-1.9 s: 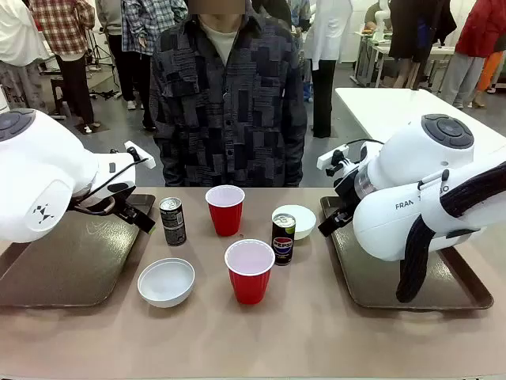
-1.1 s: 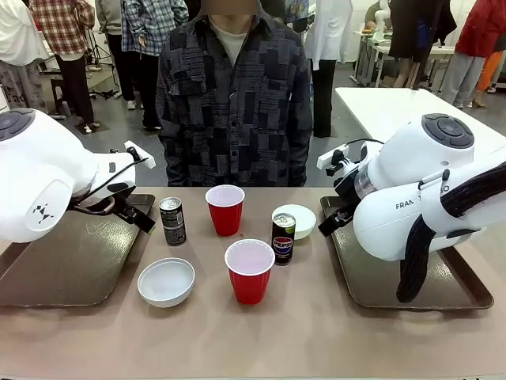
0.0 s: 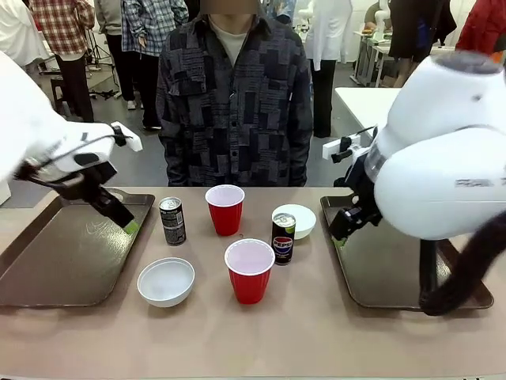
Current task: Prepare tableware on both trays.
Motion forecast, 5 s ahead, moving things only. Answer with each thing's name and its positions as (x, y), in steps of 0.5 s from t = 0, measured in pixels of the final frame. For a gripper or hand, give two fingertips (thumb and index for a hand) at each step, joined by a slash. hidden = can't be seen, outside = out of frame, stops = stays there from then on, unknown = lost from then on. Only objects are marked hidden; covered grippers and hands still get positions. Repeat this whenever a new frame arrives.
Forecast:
red plastic cup: (225, 210) (225, 210) (225, 210) (225, 210) (225, 210) (225, 210) (225, 210) (225, 210) (225, 210) (225, 209) (225, 190)
hand on the left: outside outside outside outside outside outside outside (179, 173)/(175, 181) (199, 181)/(187, 196) (221, 191)/(204, 211) (232, 183)/(218, 201)
robot's left gripper: (133, 228)/(108, 209) (100, 233)/(76, 214) (112, 234)/(89, 218) (82, 193)/(79, 207) (10, 191)/(13, 213) outside outside stops
robot's right gripper: (369, 223)/(336, 240) (409, 235)/(368, 252) (410, 237)/(370, 252) (442, 220)/(412, 205) outside/(496, 213) outside outside outside outside outside (448, 201)/(411, 173)

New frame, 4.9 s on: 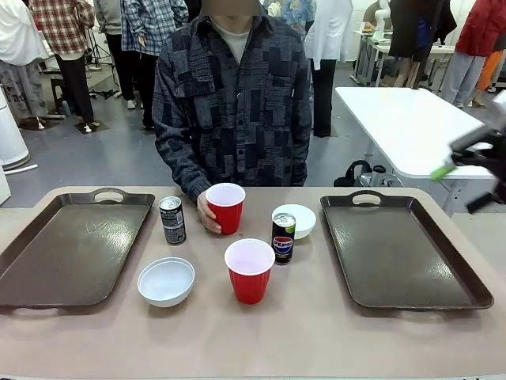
red plastic cup: (225, 208) (223, 118) (220, 70) (173, 111) (76, 182) (47, 209) stops
white bowl: (294, 222) (294, 222) (294, 222) (294, 222) (294, 222) (294, 222) (294, 222) (295, 222) (296, 223) (302, 211) (322, 188)
hand on the left: (233, 198)/(215, 217) (229, 124)/(231, 136) (221, 85)/(238, 95) (179, 117)/(175, 130) (100, 179)/(63, 186) (74, 197)/(48, 192) outside outside outside outside outside
robot's right gripper: (469, 212)/(435, 181) (414, 179)/(374, 163) (416, 172)/(376, 159) (407, 177)/(368, 165) (358, 202)/(323, 196) (347, 194)/(314, 192) (323, 216)/(311, 216) (316, 224)/(316, 224) (317, 223)/(316, 223) (319, 220)/(318, 220) (347, 180)/(346, 179)

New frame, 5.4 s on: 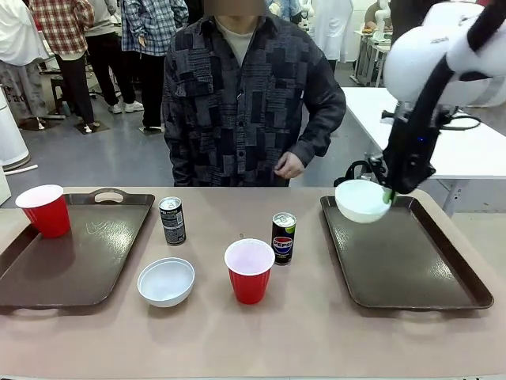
white bowl: (363, 201) (378, 209) (393, 217) (410, 227) (434, 244) (451, 258) (444, 255) (421, 250) (395, 245) (390, 251) (390, 253)
black Pepsi can: (283, 238) (286, 234) (288, 229) (299, 225) (346, 221) (383, 218) stops
hand on the right: (276, 168)/(276, 173) (276, 187)/(281, 193) (276, 207)/(287, 212) (285, 222)/(301, 227) (332, 221)/(352, 223) (365, 215)/(387, 214) (341, 188)/(356, 189) outside outside outside outside
robot's right gripper: (387, 200)/(385, 200) (418, 222)/(416, 221) (414, 218)/(412, 218) (431, 230)/(429, 230) (441, 241)/(440, 240) (486, 261)/(483, 260) (476, 260)/(474, 259) (445, 246)/(443, 246) (421, 247)/(419, 247) (420, 255)/(408, 252) (424, 256)/(402, 251)

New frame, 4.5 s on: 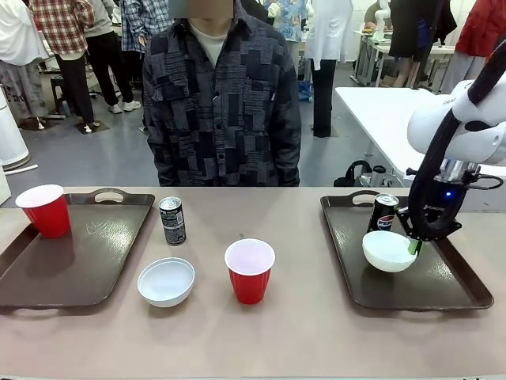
black soda can: (173, 221) (173, 221) (173, 221) (173, 221) (173, 221) (173, 221) (175, 219) (195, 177) (222, 104) (214, 92) (182, 130)
hand on the left: outside outside outside (179, 177)/(172, 188) (178, 184)/(157, 198) (184, 203)/(163, 213) (190, 216)/(171, 224) (209, 168)/(202, 183) (224, 86)/(240, 105) (211, 76)/(229, 90) (190, 116)/(186, 127)
robot's left gripper: outside outside outside outside outside outside outside (56, 221)/(27, 217) (106, 248)/(73, 229) (98, 243)/(66, 226) (128, 243)/(95, 224)
robot's right gripper: (420, 255)/(408, 252) (424, 256)/(402, 251) (439, 234)/(400, 227) (456, 203)/(414, 197) (454, 207)/(413, 200) (454, 207)/(413, 200) (487, 201)/(448, 187) outside outside outside outside

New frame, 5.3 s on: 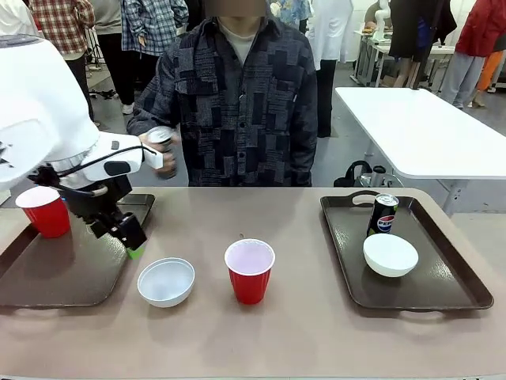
white bowl: (166, 282) (166, 282) (166, 282) (166, 282) (166, 282) (166, 282) (166, 282) (142, 268) (119, 254) (91, 239) (60, 225)
black soda can: (163, 153) (82, 213) (85, 220) stops
hand on the left: (177, 140)/(161, 149) (91, 208)/(65, 211) (106, 218)/(71, 215) (147, 181)/(139, 177) outside outside outside outside outside outside outside
hand on the right: outside outside outside outside outside outside outside outside outside (266, 173)/(266, 182) (260, 222)/(277, 236)
robot's left gripper: (135, 254)/(102, 234) (49, 267)/(19, 238) (66, 260)/(35, 234) (118, 254)/(82, 239) (157, 263)/(121, 253) (155, 278)/(134, 272) (148, 279)/(143, 278) (147, 276)/(145, 275) (122, 273)/(120, 273) (67, 237)/(65, 237) (35, 220)/(33, 220)

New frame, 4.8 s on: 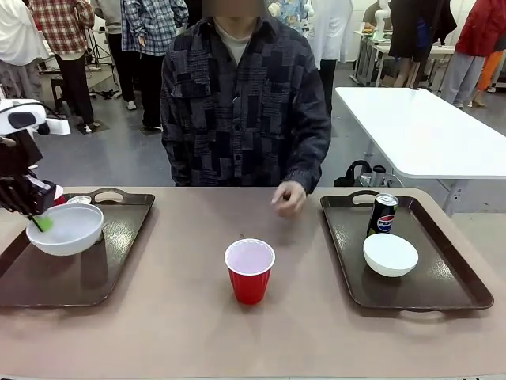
red plastic cup: (250, 271) (250, 271) (251, 251) (265, 220) (279, 190) (293, 159) (315, 176) (336, 193) (353, 206) stops
white bowl: (65, 229) (52, 219) (51, 220) (55, 229) (58, 239) (61, 248) (64, 251) (68, 255) stops
hand on the right: (273, 203)/(277, 209) (241, 252)/(276, 275) (241, 237)/(271, 264) (256, 209)/(282, 230) (270, 181)/(294, 196) (285, 153)/(305, 162) (307, 162)/(327, 169) (330, 171)/(348, 175) (348, 179)/(365, 180) outside outside
robot's left gripper: (44, 227)/(43, 227) (33, 219)/(31, 219) (32, 220)/(31, 220) (32, 226)/(30, 226) (30, 251)/(28, 251) (40, 248)/(39, 248) (50, 257)/(49, 257) (64, 258)/(37, 256) (61, 258)/(32, 256) (53, 244)/(16, 238) (49, 242)/(10, 236)

